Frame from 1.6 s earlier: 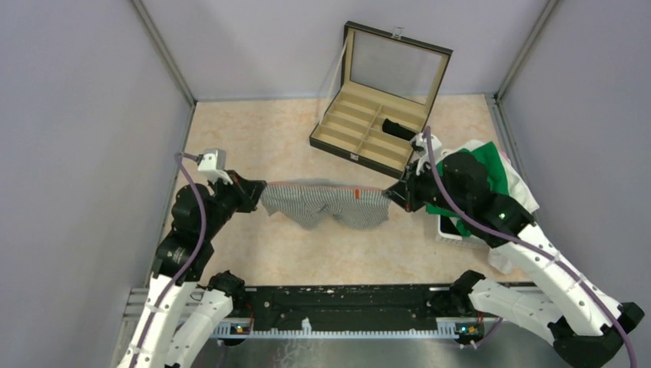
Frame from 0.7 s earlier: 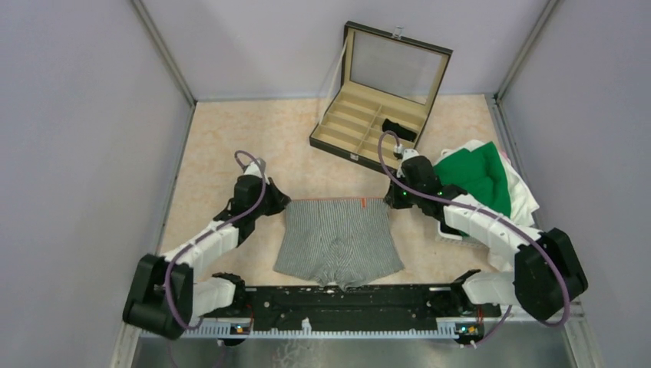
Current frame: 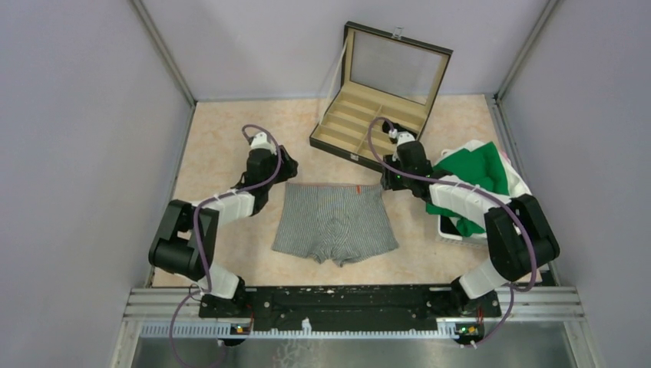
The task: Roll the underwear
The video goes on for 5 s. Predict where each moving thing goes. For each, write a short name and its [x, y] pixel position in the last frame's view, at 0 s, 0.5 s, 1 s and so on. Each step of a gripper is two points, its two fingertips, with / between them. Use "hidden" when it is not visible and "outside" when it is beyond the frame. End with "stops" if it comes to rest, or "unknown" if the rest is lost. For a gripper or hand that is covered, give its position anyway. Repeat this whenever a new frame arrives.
grey striped underwear: [335, 222] [335, 222] [335, 222] [342, 221] [342, 220] [340, 219] [333, 218] [322, 225] stops
robot's left gripper: [283, 167]/[296, 163] [294, 202]/[305, 200] [295, 219]/[305, 218] [305, 197]/[315, 195] [300, 189]/[313, 188] [292, 203]/[304, 201] [281, 202]/[293, 198] [287, 189]/[298, 186] [283, 181]/[296, 178] [287, 196]/[296, 194] [285, 193]/[296, 191]
robot's right gripper: [383, 181]/[391, 180] [377, 196]/[380, 196] [381, 232]/[384, 231] [371, 262]/[374, 261] [367, 238]/[370, 237] [373, 216]/[376, 216] [375, 219]/[378, 218] [356, 250]/[359, 249] [363, 211]/[365, 210] [345, 184]/[345, 184] [350, 180]/[350, 180]

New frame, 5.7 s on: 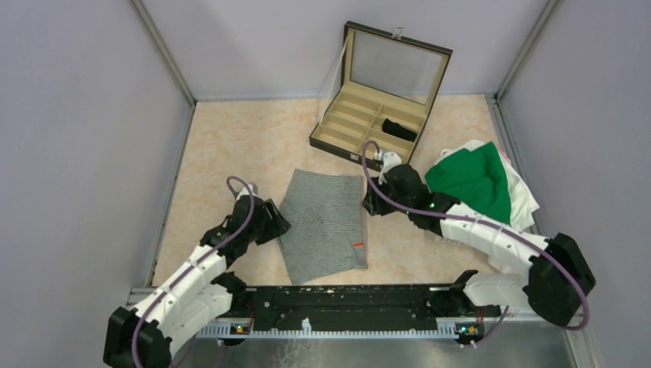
robot's left gripper: [275, 232]/[290, 225] [280, 277]/[297, 270] [284, 285]/[299, 279] [292, 281]/[301, 277] [297, 279]/[297, 279] [290, 273]/[290, 273] [283, 268]/[283, 268] [283, 268]/[283, 268] [283, 268]/[283, 268] [288, 258]/[288, 258] [285, 266]/[285, 266]
robot's right gripper: [363, 204]/[370, 201] [368, 255]/[377, 252] [369, 259]/[378, 258] [368, 259]/[377, 257] [367, 258]/[377, 256] [365, 254]/[375, 248] [356, 260]/[359, 248] [356, 275]/[354, 263] [358, 269]/[357, 261] [359, 264]/[359, 264] [362, 288]/[362, 288]

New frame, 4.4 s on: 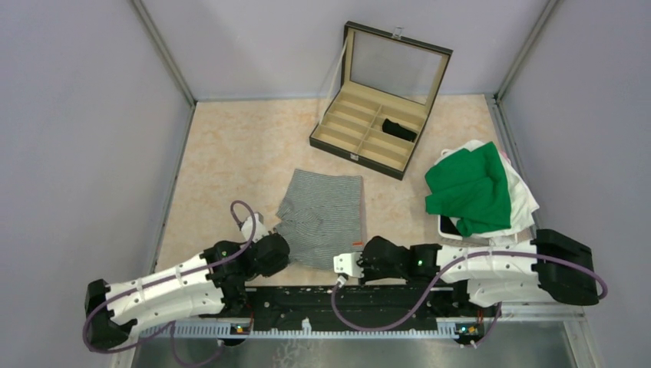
grey striped underwear: [322, 221] [329, 234] [331, 229] [328, 223] stops
robot's left gripper: [287, 260]/[287, 260] [286, 267]/[286, 267] [298, 237]/[298, 237] [292, 204]/[292, 204] [304, 193]/[304, 193] [307, 195]/[307, 195] [303, 193]/[303, 193] [301, 194]/[301, 194] [293, 195]/[307, 191] [307, 210]/[309, 210] [307, 219]/[308, 219]
robot's right gripper: [359, 262]/[359, 262] [362, 289]/[362, 288] [359, 267]/[359, 266] [361, 238]/[361, 237] [369, 217]/[369, 217] [374, 214]/[374, 213] [373, 210]/[373, 210] [373, 209]/[374, 208] [371, 203]/[377, 196] [364, 224]/[365, 223] [369, 244]/[369, 244]

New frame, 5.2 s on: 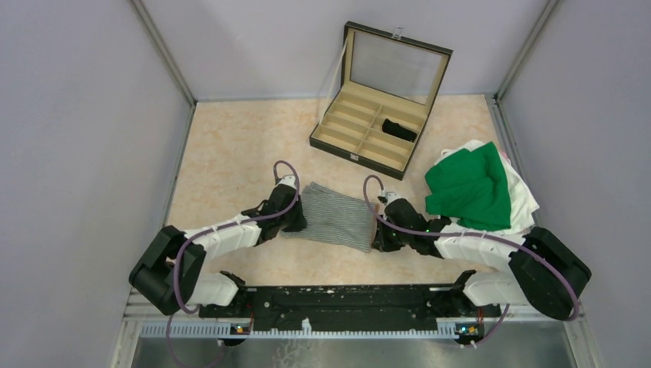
robot's left gripper: [305, 222]/[305, 222] [308, 212]/[309, 212] [303, 231]/[303, 231] [301, 230]/[301, 230] [299, 225]/[302, 225] [301, 191]/[308, 190] [301, 194]/[308, 193] [300, 195]/[308, 194] [296, 196]/[305, 194] [296, 195]/[305, 193] [296, 184]/[310, 181]
robot's right gripper: [373, 245]/[373, 245] [358, 235]/[359, 235] [357, 237]/[357, 237] [364, 240]/[364, 240] [367, 240]/[373, 238] [379, 205]/[395, 203] [375, 209]/[388, 207] [372, 210]/[380, 208] stops

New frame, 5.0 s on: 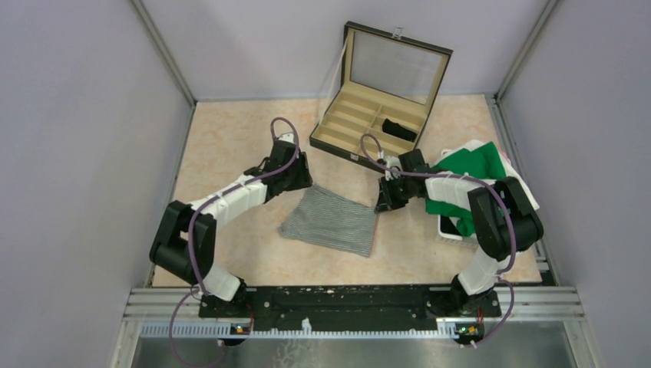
robot's left gripper: [297, 183]/[311, 180] [303, 186]/[323, 178] [305, 193]/[322, 181] [310, 190]/[323, 180] [315, 188]/[319, 184] [318, 189]/[318, 189] [316, 184]/[316, 184] [307, 186]/[307, 186] [304, 195]/[304, 195] [302, 206]/[302, 206] [300, 213]/[300, 213]
robot's right gripper: [376, 212]/[376, 211] [375, 211]/[376, 211] [375, 211]/[376, 211] [375, 211]/[376, 211] [375, 211]/[376, 211] [376, 210]/[377, 210] [376, 198]/[377, 197] [377, 207]/[378, 206] [383, 212]/[384, 211] [380, 230]/[380, 229] [380, 239]/[380, 238]

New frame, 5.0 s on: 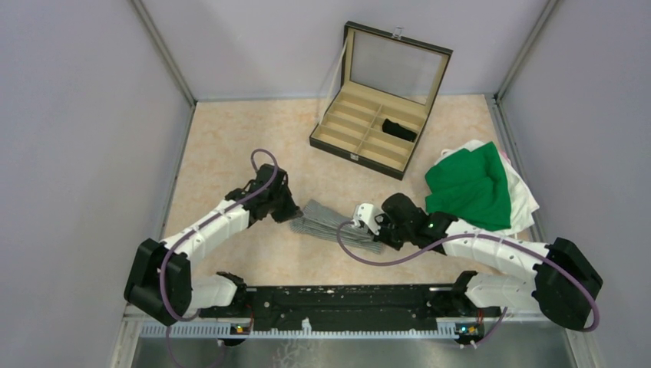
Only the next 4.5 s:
robot's left gripper: [300, 213]/[300, 213] [299, 214]/[299, 214] [295, 211]/[295, 211] [298, 213]/[298, 213] [295, 229]/[295, 229] [294, 236]/[294, 236] stops
robot's right gripper: [380, 239]/[380, 238] [381, 247]/[383, 242] [375, 239]/[376, 235] [367, 228]/[369, 224] [363, 222]/[363, 222] [363, 225]/[363, 225] [368, 231]/[368, 231] [351, 225]/[351, 225] [365, 237]/[365, 237] [367, 238]/[367, 238]

